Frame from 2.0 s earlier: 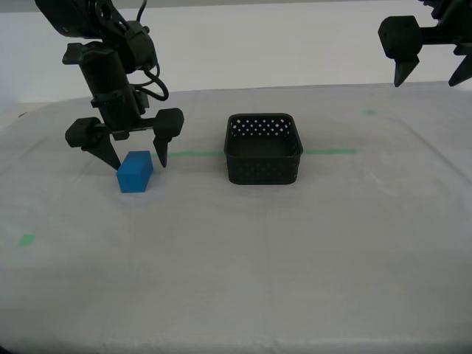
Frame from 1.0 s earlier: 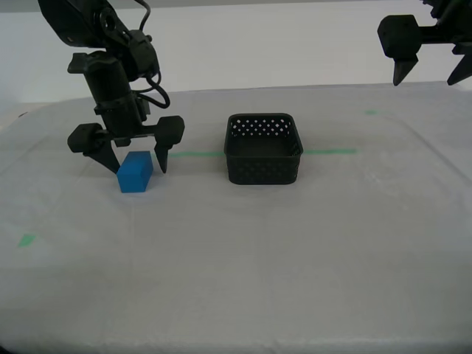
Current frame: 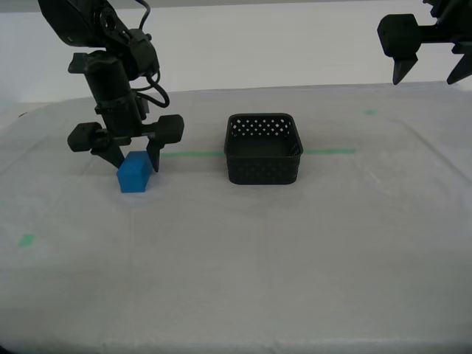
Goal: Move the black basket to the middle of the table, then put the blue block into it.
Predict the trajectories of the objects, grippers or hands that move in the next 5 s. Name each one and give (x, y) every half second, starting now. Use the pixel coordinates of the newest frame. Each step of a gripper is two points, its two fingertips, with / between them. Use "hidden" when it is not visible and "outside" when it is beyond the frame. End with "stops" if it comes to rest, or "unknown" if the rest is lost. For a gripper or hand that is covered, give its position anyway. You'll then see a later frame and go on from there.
blue block: (135, 172) (137, 173) (131, 163) (146, 135) (177, 101) (198, 81) (231, 81) (251, 95) (254, 116) (254, 119) (257, 118)
left gripper: (127, 173)/(157, 172) (129, 173)/(155, 172) (123, 161)/(150, 162) (136, 133)/(164, 135) (165, 100)/(194, 100) (186, 81)/(214, 80) (219, 82)/(246, 81) (239, 96)/(266, 97) (242, 115)/(268, 116) (244, 119)/(268, 118) (246, 118)/(270, 117)

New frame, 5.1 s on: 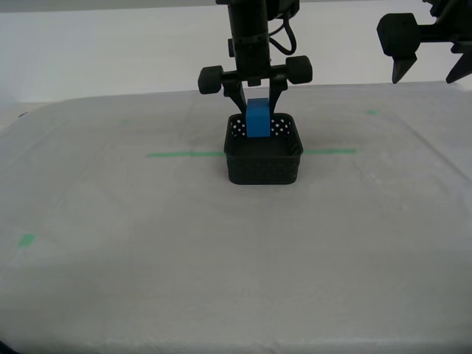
blue block: (258, 117) (260, 117) (261, 140) (261, 148) stops
left gripper: (246, 117)/(271, 117) (248, 117)/(272, 116) (240, 118)/(280, 116) (239, 119)/(285, 118) (240, 117)/(286, 115) (228, 104)/(275, 103) (211, 84)/(259, 87) (181, 88)/(229, 90) (148, 97)/(197, 97) (123, 107)/(173, 106) (117, 109)/(166, 109)

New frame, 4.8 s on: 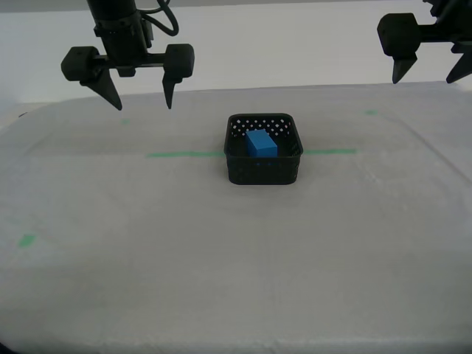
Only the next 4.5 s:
left gripper: (120, 110)/(170, 109) (113, 108)/(161, 107) (109, 99)/(158, 99) (94, 99)/(144, 97) stops

